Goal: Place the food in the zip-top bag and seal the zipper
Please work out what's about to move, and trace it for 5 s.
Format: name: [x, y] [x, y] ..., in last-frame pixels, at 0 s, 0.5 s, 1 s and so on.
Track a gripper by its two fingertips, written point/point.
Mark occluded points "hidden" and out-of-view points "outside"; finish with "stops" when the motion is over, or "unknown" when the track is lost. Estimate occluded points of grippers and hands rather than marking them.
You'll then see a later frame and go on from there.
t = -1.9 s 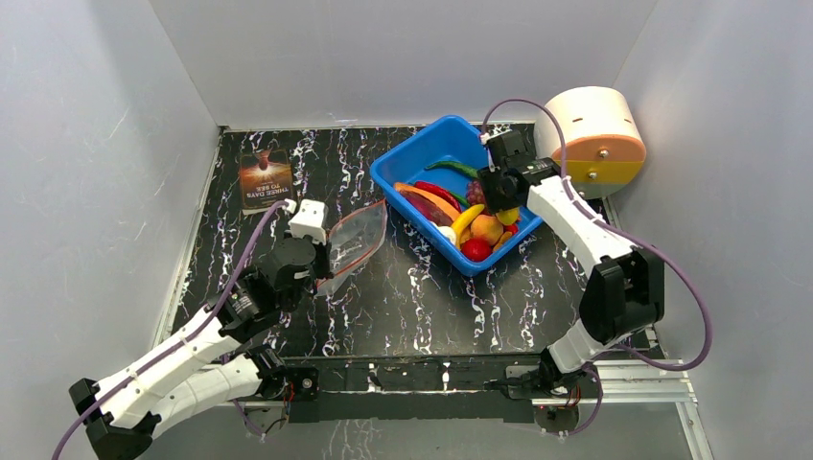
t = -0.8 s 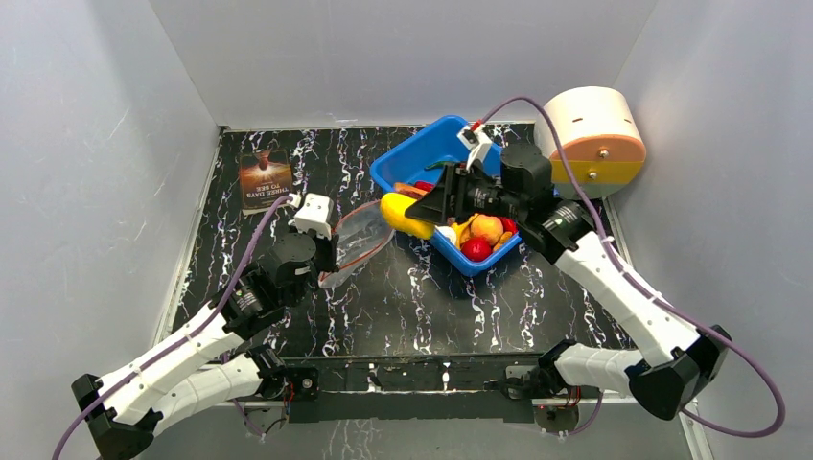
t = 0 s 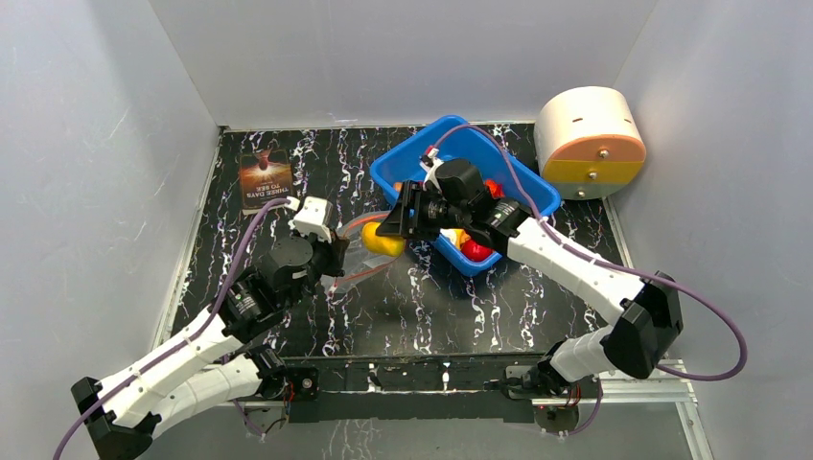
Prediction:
yellow mango: [382, 238] [382, 239] [365, 253] [359, 255] stops
red apple: [476, 249] [476, 249] [476, 249] [476, 249] [476, 249] [476, 249] [476, 249] [476, 250] [477, 249] [481, 246] [498, 229]
white garlic bulb: [446, 235] [446, 235] [446, 235] [446, 235] [446, 235] [446, 235] [446, 235] [446, 235] [446, 235] [448, 236] [460, 247]
robot's right gripper: [378, 233]/[391, 235] [377, 232]/[392, 234] [383, 230]/[401, 226] [407, 205]/[431, 199] [455, 196]/[474, 193] [472, 206]/[488, 204] [468, 197]/[481, 201] [472, 208]/[483, 213] [471, 207]/[478, 211] [474, 194]/[481, 197] [481, 177]/[488, 179]

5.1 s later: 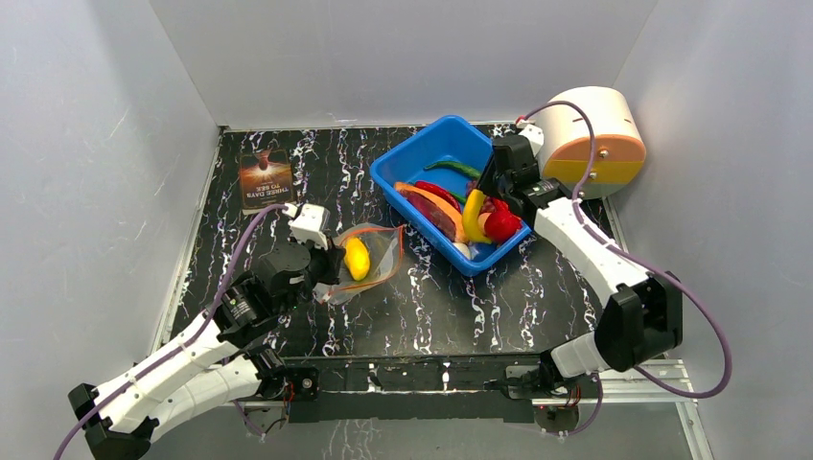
yellow banana: [473, 217] [468, 205] [442, 208] [411, 229] [389, 244] [383, 260] [374, 276] [363, 285] stops
red apple: [500, 226] [498, 227] [485, 242] [484, 242] [484, 243] hidden [485, 241] stops
robot's right gripper: [481, 179]/[488, 181] [474, 168]/[480, 169] [446, 172]/[451, 171] [409, 196]/[411, 192] [383, 225]/[386, 220] [361, 244]/[364, 238] [356, 262]/[360, 254] [358, 266]/[368, 250] [374, 224]/[391, 211] [435, 203]/[456, 198] [462, 220]/[489, 218]

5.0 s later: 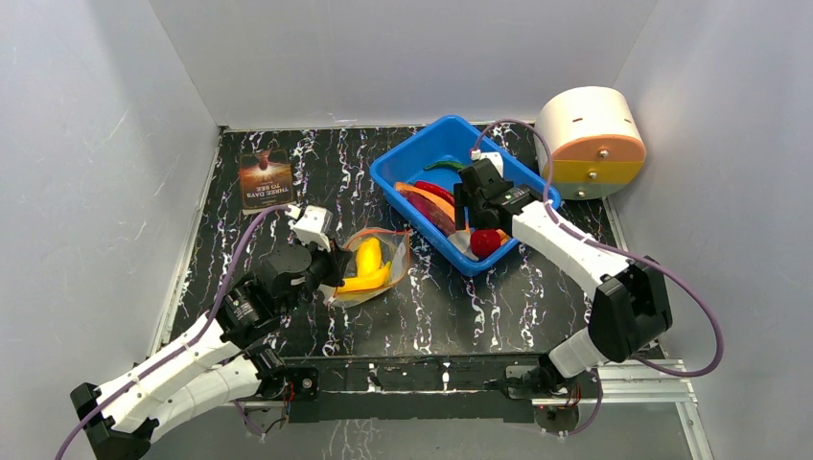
red apple: [485, 241] [485, 243] [484, 244] [485, 243] [482, 222] [456, 220] [418, 234] [391, 260] [389, 258] [388, 268] [382, 280]
robot's left gripper: [351, 251]/[351, 251] [352, 252]/[352, 252] [352, 252]/[352, 252] [353, 252]/[353, 252] [357, 251]/[357, 251] [361, 249]/[361, 249] [367, 245]/[367, 245] stops
robot's right gripper: [465, 222]/[493, 220] [467, 232]/[496, 229] [472, 236]/[494, 233] [473, 235]/[495, 232] [470, 209]/[493, 207] [443, 210]/[462, 204] [406, 237]/[420, 229] [384, 255]/[400, 248] [379, 252]/[396, 248] [379, 253]/[402, 244] [393, 231]/[415, 219]

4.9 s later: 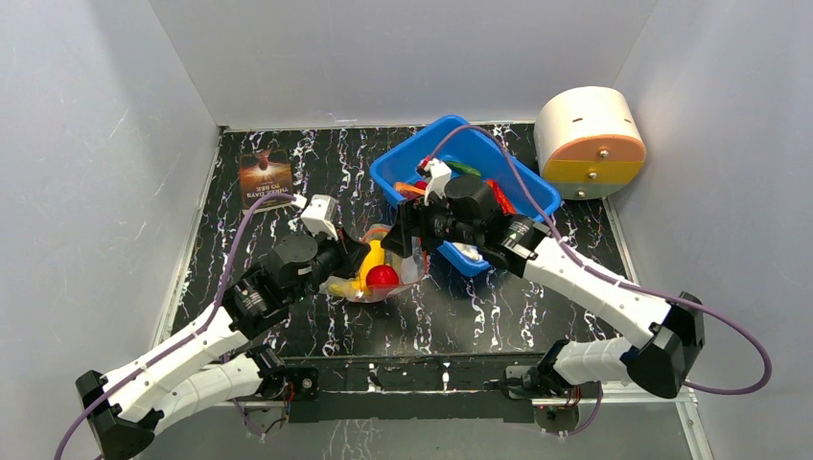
orange peach: hidden hidden [492, 229] [493, 229] [494, 229] [494, 229] [493, 229] [488, 215] [463, 221] [404, 260] [382, 272]
robot's left gripper: [369, 245]/[369, 245] [363, 249]/[363, 249] [359, 256]/[359, 256] [356, 257]/[356, 257] [357, 257]/[357, 257] [357, 257]/[357, 257] [358, 258]/[358, 258] [361, 258]/[361, 258] [364, 256]/[364, 256] stops
robot's right gripper: [382, 243]/[404, 232] [429, 212]/[445, 205] [460, 205]/[474, 201] [470, 218]/[498, 212] [476, 225]/[504, 218] [478, 224]/[503, 218] [477, 220]/[503, 215] [474, 203]/[501, 199] [450, 205]/[477, 199] [411, 240]/[430, 234] [375, 270]/[393, 261]

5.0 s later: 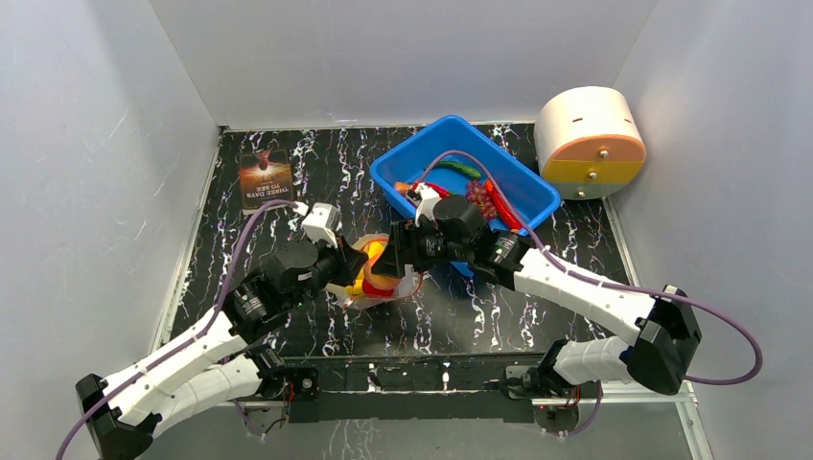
orange peach: [382, 272] [377, 271] [371, 273] [363, 279] [355, 282] stops
robot's right gripper: [374, 269]/[393, 260] [369, 263]/[389, 257] [363, 262]/[386, 256] [371, 259]/[398, 249] [400, 228]/[415, 220] [454, 202]/[466, 198] [471, 206]/[483, 202] [475, 208]/[488, 203] [474, 209]/[491, 203] [472, 211]/[489, 205] [476, 208]/[484, 206]

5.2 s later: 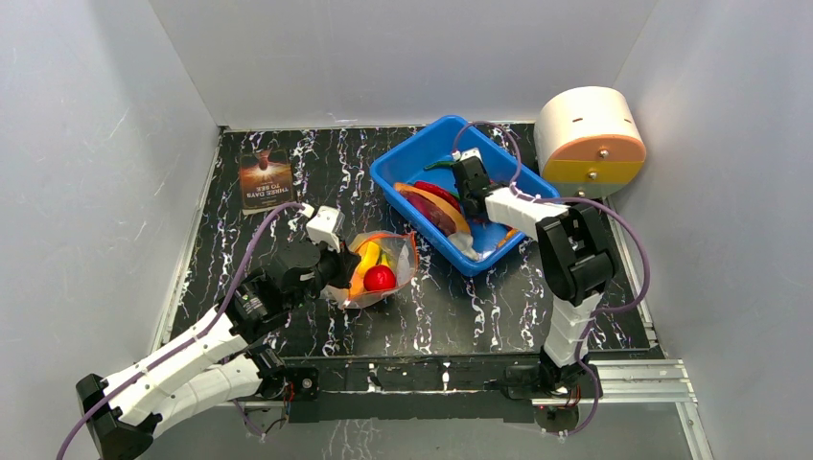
bunch of purple grapes: [479, 206] [481, 205] [479, 199] [474, 195] [461, 199] [448, 213] [433, 235] [426, 244] [410, 259] [397, 264] [395, 262]
robot's left gripper: [360, 256]/[360, 256] [361, 257]/[361, 257] [364, 257]/[364, 257] [366, 257]/[366, 257] [368, 257]/[368, 257] [370, 255]/[370, 255] [373, 253]/[373, 253] [375, 254]/[375, 254] stops
robot's right gripper: [476, 208]/[483, 206] [480, 200]/[485, 199] [483, 192]/[487, 191] [477, 192]/[482, 191] [467, 195]/[471, 194] [454, 212]/[458, 210] [440, 238]/[442, 236] [433, 242]/[435, 240] [409, 263]/[412, 261] [400, 260]/[403, 259] [390, 251]/[393, 250]

